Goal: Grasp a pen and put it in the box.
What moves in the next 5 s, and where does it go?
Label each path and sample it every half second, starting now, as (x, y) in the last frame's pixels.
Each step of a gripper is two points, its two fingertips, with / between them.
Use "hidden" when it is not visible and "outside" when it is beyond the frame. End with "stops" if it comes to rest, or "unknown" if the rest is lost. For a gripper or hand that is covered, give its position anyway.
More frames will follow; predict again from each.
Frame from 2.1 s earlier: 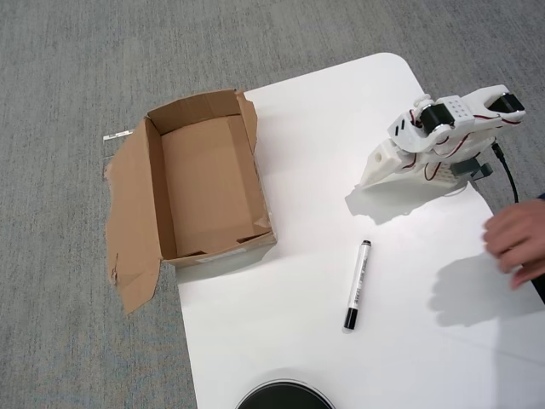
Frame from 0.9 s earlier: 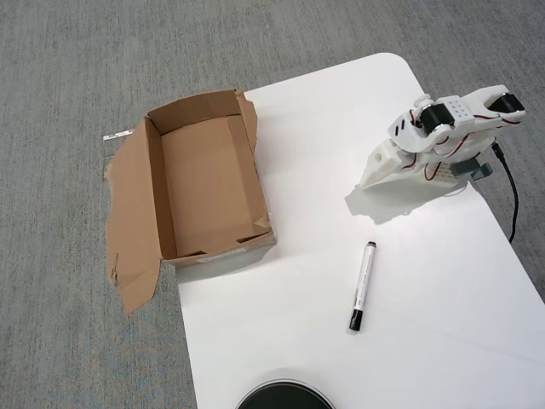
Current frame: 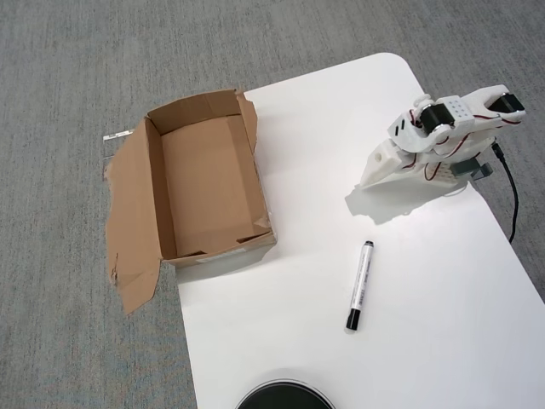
gripper: (365, 183)/(365, 183) (365, 183)/(365, 183) (365, 183)/(365, 183) (365, 183)/(365, 183) (365, 183)/(365, 183) (365, 183)/(365, 183) (365, 183)/(365, 183) (361, 176)/(361, 176) (362, 171)/(362, 171) (334, 166)/(334, 166) (354, 210)/(354, 210)

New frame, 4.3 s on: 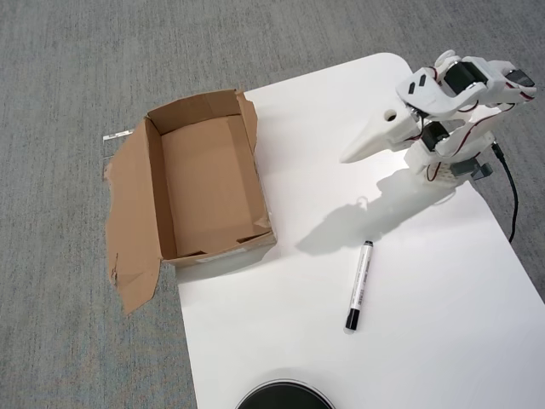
gripper: (339, 163)/(339, 163) (346, 200)/(346, 200) (353, 209)/(353, 209) (354, 210)/(354, 210) (355, 217)/(355, 217) (357, 218)/(357, 218) (359, 222)/(359, 222) (355, 233)/(335, 220) (376, 252)/(352, 242) (377, 253)/(354, 244) (385, 257)/(362, 251)

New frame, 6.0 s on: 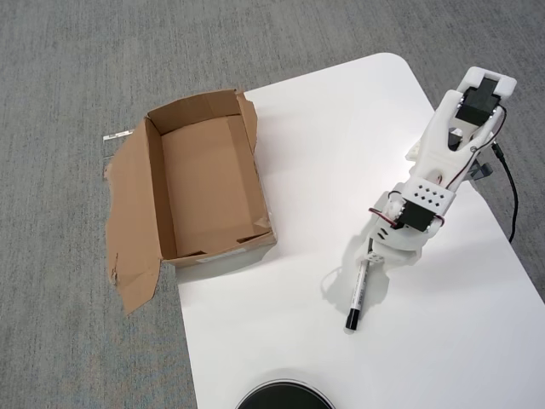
white marker pen with black cap: (359, 285) (359, 285) (359, 285) (364, 288) (358, 287) (308, 275) (249, 231) (197, 170) (181, 154) (189, 157) (199, 171)
gripper: (385, 271)/(362, 265) (383, 269)/(360, 264) (378, 268)/(356, 262) (378, 268)/(374, 267) (378, 271)/(374, 269) (349, 282)/(344, 280) (276, 229)/(271, 224) (222, 175)/(219, 169) (212, 156)/(210, 151) (216, 161)/(215, 156) (228, 179)/(227, 175)

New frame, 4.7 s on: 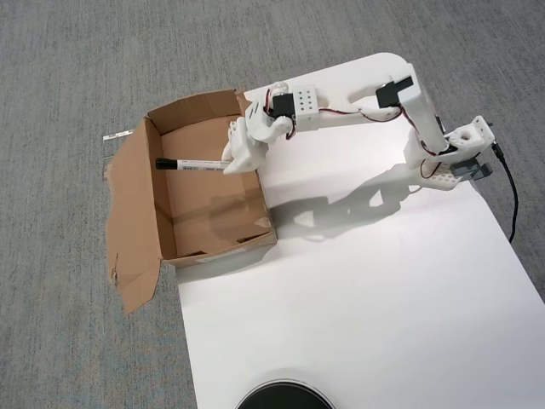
white marker pen with black cap: (194, 165) (203, 175) (214, 188) stops
gripper: (223, 171)/(222, 167) (228, 179)/(227, 174) (227, 179)/(225, 165) (216, 185)/(211, 168) (216, 160)/(211, 142) (267, 120)/(261, 102) (301, 122)/(297, 112) (324, 132)/(325, 133) (334, 145)/(337, 150) (333, 165)/(339, 171) (333, 176)/(341, 180)

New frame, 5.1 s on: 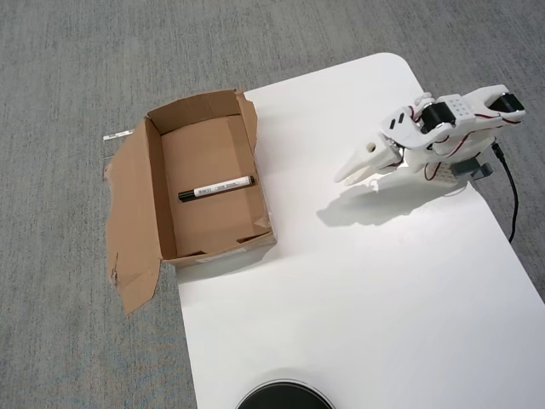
gripper: (333, 178)/(341, 181) (331, 169)/(339, 173) (335, 171)/(345, 174) (354, 175)/(366, 176) (360, 175)/(361, 175) stops

